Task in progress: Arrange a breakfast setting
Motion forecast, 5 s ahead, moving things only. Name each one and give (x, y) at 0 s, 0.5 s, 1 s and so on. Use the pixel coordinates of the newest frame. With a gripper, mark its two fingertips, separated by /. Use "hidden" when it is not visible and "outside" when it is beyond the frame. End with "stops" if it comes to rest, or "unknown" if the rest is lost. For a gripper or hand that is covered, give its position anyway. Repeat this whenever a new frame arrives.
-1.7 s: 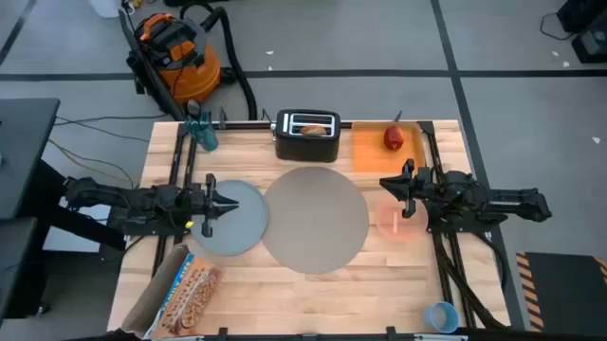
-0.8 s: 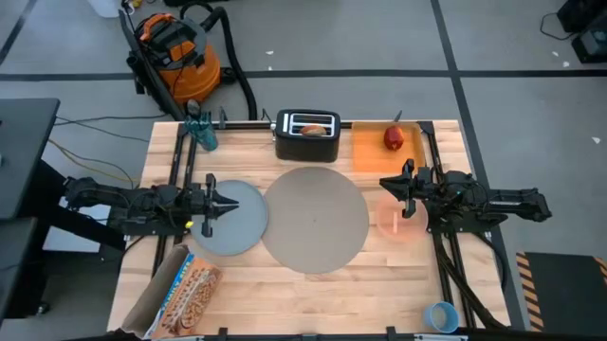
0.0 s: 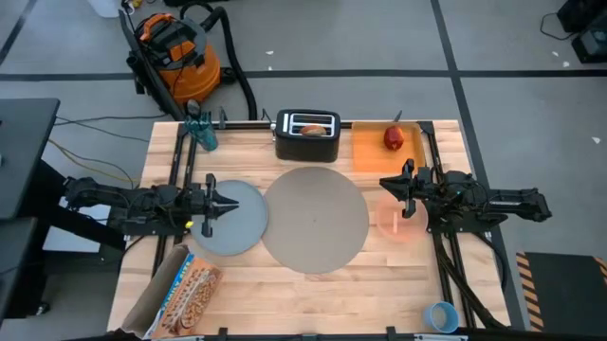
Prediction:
translucent pink bowl: (401, 217) (401, 217) (401, 217) (401, 217) (401, 217) (401, 217) (401, 217) (401, 217) (401, 217) (392, 211) (381, 203)
robot's right gripper: (379, 182)/(379, 179) (379, 182)/(379, 179) (379, 182)/(379, 179) (379, 182)/(379, 179) (379, 182)/(379, 179) (393, 165)/(393, 162) (372, 181)/(374, 178) (373, 211)/(382, 201) (377, 228)/(385, 219) (379, 231)/(385, 224) (372, 227)/(372, 227)

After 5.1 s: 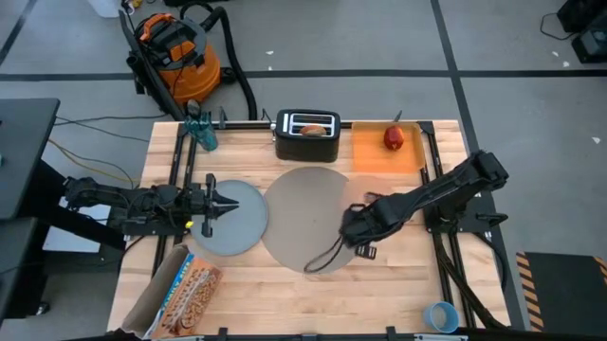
translucent pink bowl: (368, 201) (321, 215) (316, 211) stops
robot's right gripper: (361, 229)/(361, 229) (333, 241)/(333, 240) (329, 236)/(328, 235) (327, 241)/(324, 233) (362, 291)/(361, 278) (422, 325)/(429, 315) (431, 321)/(441, 314) (426, 323)/(434, 318) (424, 317)/(425, 316) (388, 252)/(388, 251) (364, 199)/(364, 198)

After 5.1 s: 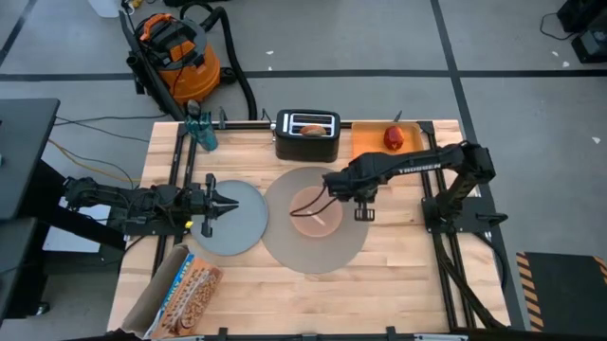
robot's right gripper: (363, 196)/(363, 196) (352, 190)/(352, 190) (342, 178)/(342, 178) (344, 170)/(344, 170) (351, 172)/(350, 171) (350, 171)/(349, 170) (346, 170)/(345, 164) (344, 170)/(342, 160) (349, 159)/(352, 145) (373, 143)/(390, 127) (391, 139)/(412, 131)

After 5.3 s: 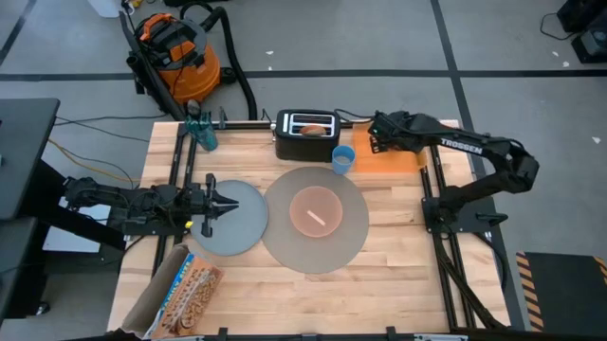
red apple: hidden hidden hidden hidden hidden hidden hidden (348, 174) (324, 174) (299, 173) (285, 173)
robot's right gripper: (386, 142)/(407, 138) (386, 149)/(402, 150) (390, 148)/(399, 150) (395, 149)/(397, 149) (395, 149)/(396, 149) (397, 142)/(398, 141) (398, 146)/(398, 145) (362, 172)/(362, 171) (316, 168)/(316, 168) (288, 169)/(287, 169) (288, 166)/(288, 166)

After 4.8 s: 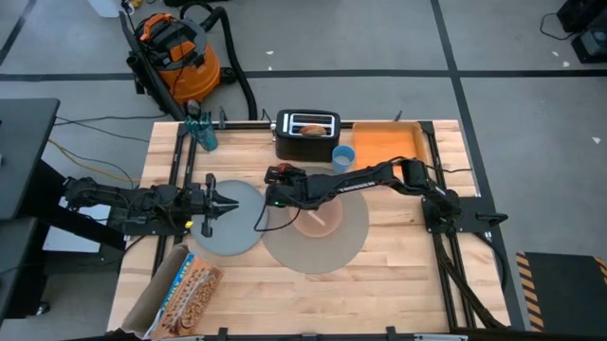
red apple: (285, 172) (285, 173) (285, 174) (285, 175) (284, 168) (272, 168) stops
robot's left gripper: (239, 203)/(239, 206) (239, 203)/(239, 206) (239, 203)/(239, 206) (239, 203)/(239, 206) (239, 203)/(239, 206) (239, 203)/(239, 206) (239, 203)/(239, 206) (237, 200)/(237, 203) (243, 188)/(244, 191) (246, 164)/(251, 169) (249, 155)/(256, 160)
robot's right gripper: (289, 166)/(288, 166) (290, 166)/(289, 166) (290, 169)/(287, 169) (291, 172)/(285, 171) (293, 167)/(285, 164) (287, 171)/(283, 162) (281, 189)/(286, 173) (291, 204)/(295, 184) (316, 220)/(321, 200) (323, 226)/(328, 206) (323, 226)/(329, 206)

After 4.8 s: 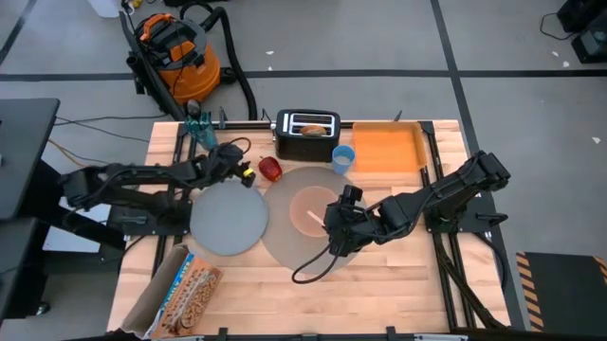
red apple: (270, 170) (276, 171) (280, 172) (280, 172) (280, 172) (280, 174) (282, 183) stops
robot's left gripper: (243, 157)/(250, 162) (253, 159)/(259, 164) (262, 172)/(266, 180) (263, 169)/(266, 177) (265, 170)/(267, 178) (266, 174)/(266, 175) (268, 173)/(268, 173) (265, 173)/(266, 173) (273, 176)/(273, 177) stops

